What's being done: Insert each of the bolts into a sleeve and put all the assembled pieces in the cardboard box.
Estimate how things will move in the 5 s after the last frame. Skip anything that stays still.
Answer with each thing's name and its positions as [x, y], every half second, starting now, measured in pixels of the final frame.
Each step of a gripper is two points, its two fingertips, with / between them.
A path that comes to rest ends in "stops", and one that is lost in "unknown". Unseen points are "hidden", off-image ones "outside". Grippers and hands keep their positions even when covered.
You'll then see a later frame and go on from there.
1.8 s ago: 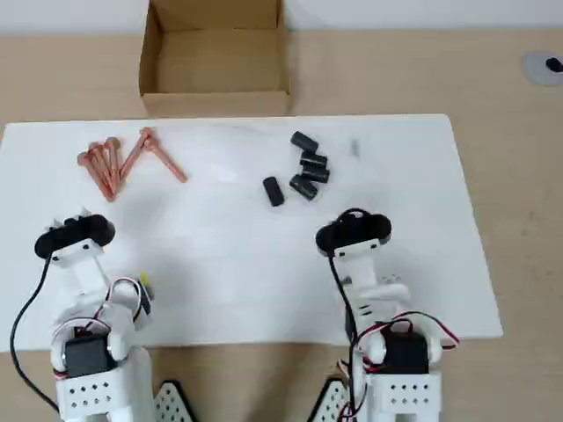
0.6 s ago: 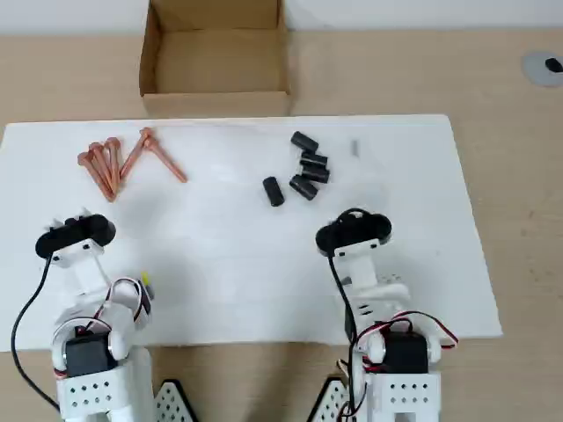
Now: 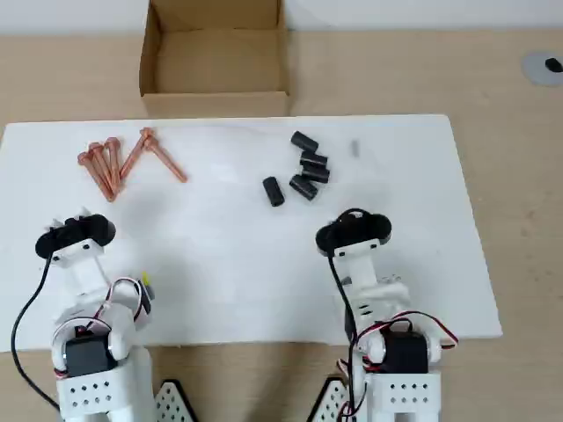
left gripper: [118, 280]/[143, 273] [118, 280]/[143, 273] [118, 280]/[143, 273] [118, 280]/[143, 273] [118, 280]/[143, 273] [118, 280]/[143, 273] [108, 265]/[133, 258] [95, 247]/[120, 241] [80, 227]/[105, 221] [64, 205]/[90, 200] [53, 187]/[79, 182]
right gripper: [348, 271]/[373, 266] [348, 271]/[373, 266] [348, 271]/[373, 266] [348, 271]/[373, 266] [348, 271]/[373, 266] [348, 271]/[373, 266] [356, 261]/[381, 256] [366, 249]/[392, 245] [364, 228]/[390, 223] [356, 200]/[381, 194] [349, 179]/[373, 172]

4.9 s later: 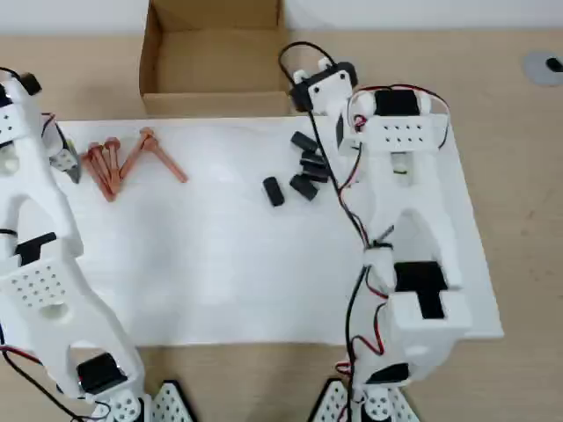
copper bolt: [114, 164] [117, 163] [120, 163] [121, 163] [121, 163] [120, 163] [119, 163] [119, 163] [121, 161] [126, 156] [131, 152]
left gripper: [51, 188]/[77, 183] [62, 183]/[87, 177] [72, 178]/[96, 170] [85, 166]/[107, 158] [91, 164]/[113, 156] [86, 165]/[107, 156] [83, 169]/[101, 162] [86, 169]/[103, 162] [87, 169]/[103, 162] [89, 171]/[104, 166] [90, 173]/[105, 170]

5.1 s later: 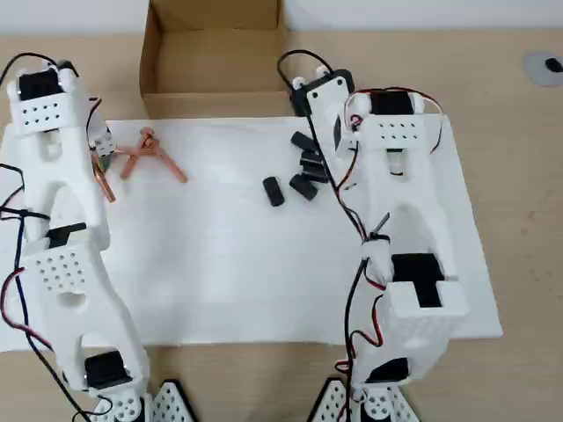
copper bolt: [98, 172] [107, 195] [117, 217] [127, 239] [128, 240] [129, 242] [129, 242] [130, 243] [129, 244] [121, 236] [111, 231]
left gripper: [91, 173]/[105, 171] [100, 191]/[114, 188] [110, 209]/[123, 206] [120, 227]/[133, 224] [121, 227]/[134, 225] [121, 228]/[135, 225] [121, 229]/[135, 226] [122, 229]/[135, 227] [121, 230]/[135, 228] [111, 224]/[124, 221] [104, 223]/[116, 219]
right gripper: [349, 183]/[373, 176] [352, 183]/[376, 176] [355, 184]/[378, 177] [357, 185]/[381, 178] [357, 185]/[381, 178] [357, 185]/[381, 178] [357, 185]/[381, 178] [359, 183]/[383, 176] [363, 179]/[387, 172] [362, 187]/[386, 180] [328, 188]/[351, 180]

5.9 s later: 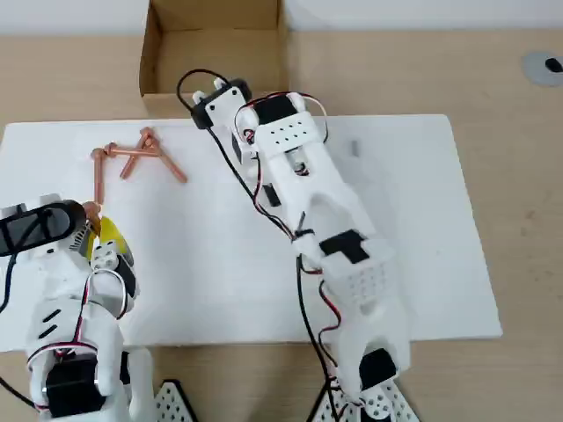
copper bolt: [95, 222] [95, 222] [97, 223] [97, 223] [97, 223] [97, 223] [97, 223] [97, 223] [97, 223] [94, 211] [102, 187]
black sleeve: [274, 192] hidden [280, 190] [283, 188] [282, 189] [277, 191] [272, 193] [272, 193] [277, 193] [283, 176] hidden
left gripper: [91, 221]/[103, 217] [91, 221]/[103, 217] [92, 222]/[105, 219] [92, 222]/[105, 219] [92, 222]/[105, 219] [92, 222]/[105, 219] [92, 222]/[105, 219] [92, 222]/[105, 219] [92, 222]/[105, 219] [89, 212]/[103, 206] [97, 190]/[114, 184]
right gripper: [265, 190]/[287, 179] [263, 193]/[285, 183] [267, 184]/[289, 174] [276, 188]/[298, 179] [273, 191]/[295, 182] [267, 193]/[288, 184] [263, 196]/[281, 187] [263, 198]/[280, 189] [268, 197]/[285, 189] [281, 173]/[298, 166] [310, 141]/[329, 132]

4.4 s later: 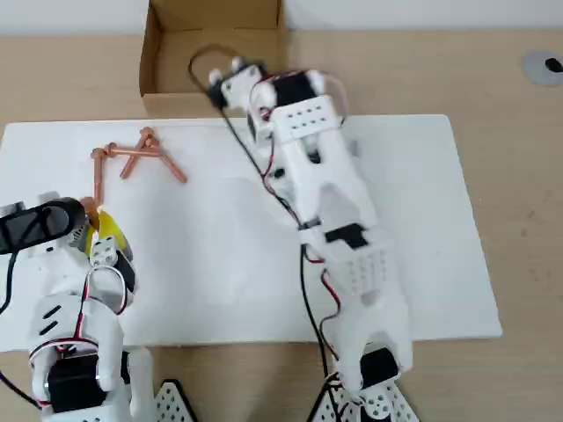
copper bolt: [92, 216] [100, 192] [87, 183] [97, 172] [142, 168] [193, 165] [229, 171] [244, 180] [218, 178] [201, 177] [189, 188]
black sleeve: [283, 176] hidden hidden [280, 193] [274, 203] [266, 217] [264, 224] [264, 224] [256, 219] [244, 218] [231, 225]
left gripper: [88, 216]/[101, 211] [95, 194]/[111, 188] [79, 186]/[102, 176] [91, 178]/[117, 168] [134, 172]/[159, 165] [182, 166]/[207, 163] [217, 169]/[242, 170] [232, 177]/[257, 181] [206, 176]/[230, 178] [190, 178]/[213, 178] [179, 191]/[202, 189]
right gripper: [275, 179]/[292, 172] [304, 147]/[323, 139] [303, 172]/[321, 164] [277, 196]/[296, 186] [265, 210]/[284, 200] [257, 224]/[276, 214] [254, 230]/[274, 219] [254, 229]/[274, 217] [245, 224]/[265, 210] [234, 223]/[253, 209] [221, 230]/[240, 215]

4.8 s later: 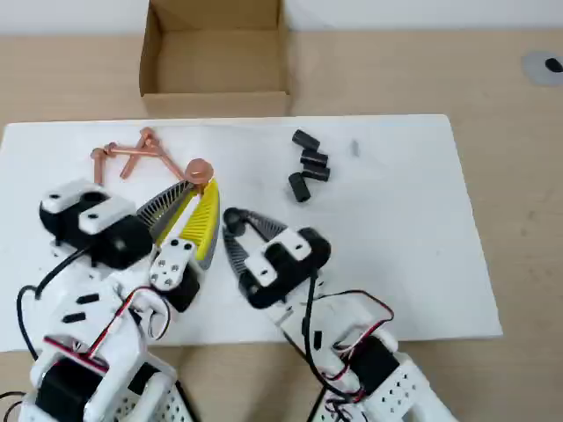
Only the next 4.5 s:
copper bolt: [200, 178] [174, 203] [183, 195] [192, 187] [201, 182] [209, 187] [210, 198] [217, 218] [223, 231] [244, 219]
black sleeve: [235, 222] [225, 229] [226, 230] [226, 230] [226, 231] [227, 231] [227, 231] hidden [225, 236] [245, 222]
left gripper: [189, 181]/[213, 179] [163, 205]/[186, 203] [172, 197]/[195, 195] [182, 190]/[204, 187] [192, 185]/[214, 182] [198, 189]/[220, 187] [200, 198]/[223, 197] [207, 213]/[230, 217] [183, 239]/[214, 247] [151, 247]/[178, 251]
right gripper: [225, 227]/[244, 212] [216, 236]/[234, 219] [216, 236]/[234, 219] [217, 236]/[235, 219] [217, 236]/[235, 219] [218, 236]/[236, 219] [218, 237]/[236, 219] [218, 237]/[236, 220] [216, 239]/[235, 220] [233, 225]/[253, 209]

